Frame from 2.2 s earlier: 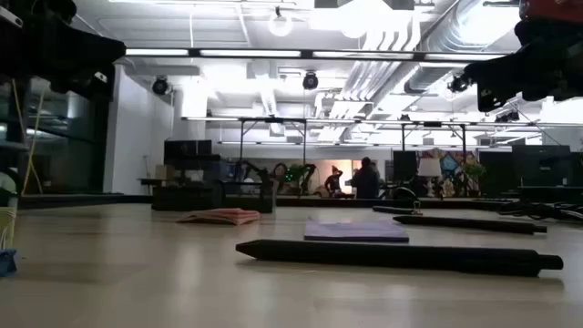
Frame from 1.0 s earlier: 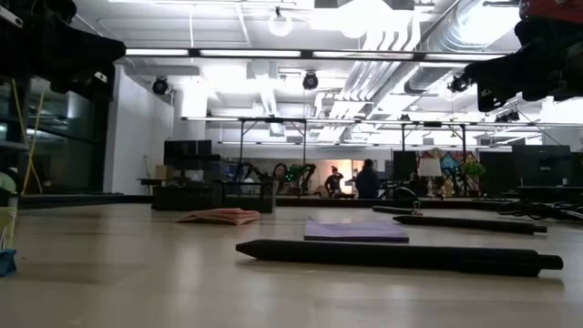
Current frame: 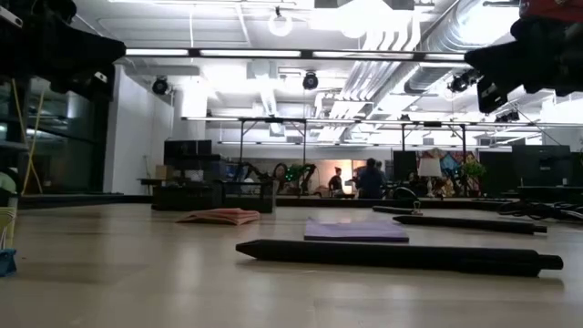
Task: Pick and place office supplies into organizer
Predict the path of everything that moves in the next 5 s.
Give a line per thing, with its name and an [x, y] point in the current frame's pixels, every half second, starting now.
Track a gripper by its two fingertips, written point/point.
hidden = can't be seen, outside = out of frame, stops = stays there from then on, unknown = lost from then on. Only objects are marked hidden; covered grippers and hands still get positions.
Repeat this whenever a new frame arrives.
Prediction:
robot's left gripper: [119, 38]/[119, 38] [119, 23]/[119, 23] [119, 40]/[119, 40] [120, 40]/[119, 40] [120, 40]/[120, 40] [119, 40]/[119, 40] [116, 38]/[116, 38] [112, 37]/[112, 37] [114, 51]/[114, 51] stops
robot's right gripper: [465, 60]/[465, 60] [457, 60]/[457, 60] [447, 133]/[447, 133] [444, 159]/[444, 159] [433, 156]/[433, 156] [407, 176]/[407, 176] [425, 204]/[425, 204] [419, 187]/[420, 188] [414, 201]/[421, 206] [433, 203]/[441, 205] [442, 209]/[450, 210]

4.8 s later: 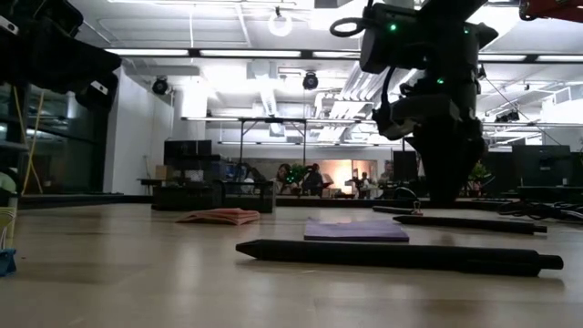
black pen: [470, 224] [469, 224] [467, 224] [465, 223] [418, 210] [371, 197] [312, 169] [267, 116] [249, 103] [218, 103] [201, 122]
robot's right gripper: [439, 207]/[447, 208] [453, 229]/[459, 229] [457, 233]/[460, 232] [449, 232]/[449, 232] [407, 216]/[408, 216] [361, 198]/[362, 198] [303, 166]/[304, 166] [260, 112]/[260, 112] [244, 99]/[244, 99] [214, 98]/[214, 98] [197, 116]/[197, 116]

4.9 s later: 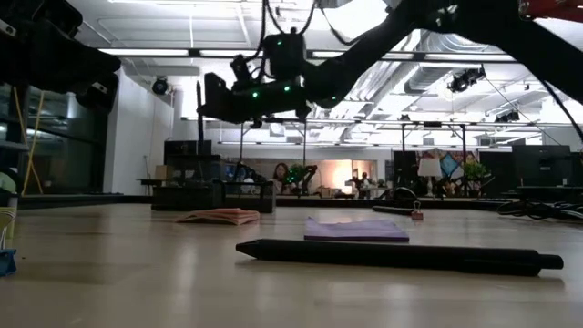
black pen: [200, 118] [201, 138] [192, 172] stops
robot's right gripper: [196, 111]/[197, 111] [197, 128]/[198, 129] [195, 129]/[198, 131] [182, 130]/[186, 133] [191, 117]/[194, 119] [252, 163]/[252, 166] [235, 156]/[235, 154] [265, 168]/[267, 168] [329, 173]/[329, 179] [360, 166]/[356, 176] [283, 166]/[283, 171]

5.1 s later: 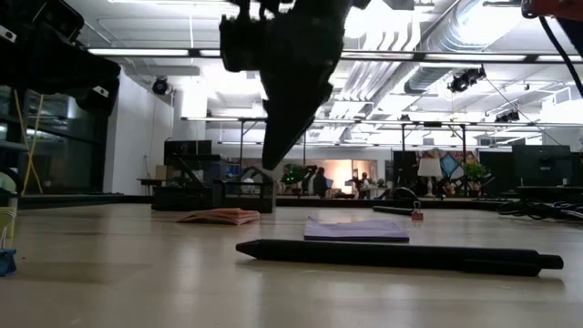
robot's right gripper: [273, 166]/[273, 170] [265, 170]/[269, 174] [272, 173]/[279, 175] [327, 185]/[335, 185] [306, 192]/[314, 194] [347, 171]/[356, 174] [397, 196]/[406, 196] [373, 184]/[383, 185] [379, 198]/[389, 199] [376, 207]/[386, 208] [379, 210]/[389, 210]

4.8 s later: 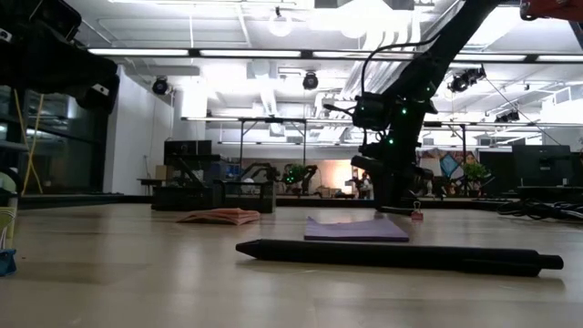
black pen: [397, 210] [398, 210] [389, 210] [381, 209] [349, 185] [295, 131] [252, 94] [231, 104] [217, 116] [203, 128] [205, 147]
robot's right gripper: [377, 209]/[387, 210] [384, 220]/[393, 219] [381, 214]/[382, 214] [356, 208]/[356, 208] [323, 180]/[324, 180] [274, 119]/[274, 120] [236, 73]/[237, 73] [220, 79]/[220, 80] [188, 82]/[188, 82] [194, 103]/[194, 103] [195, 119]/[196, 119]

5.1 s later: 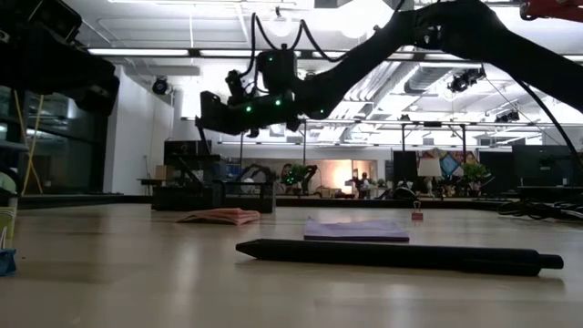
black pen: [205, 150] [199, 161] [194, 172] [191, 176] stops
robot's left gripper: [107, 58]/[107, 58] [107, 58]/[107, 58] [107, 60]/[107, 60] [107, 66]/[107, 66] [109, 66]/[108, 66] [104, 65]/[103, 65] [108, 69]/[108, 69] [111, 69]/[111, 69] [117, 76]/[117, 76] stops
robot's right gripper: [194, 123]/[195, 123] [189, 125]/[193, 126] [180, 115]/[185, 118] [205, 127]/[208, 131] [257, 158]/[259, 161] [254, 172]/[256, 175] [305, 162]/[306, 164] [385, 173]/[386, 176] [419, 196]/[419, 198] [425, 200]/[428, 203] [425, 201]/[429, 204]

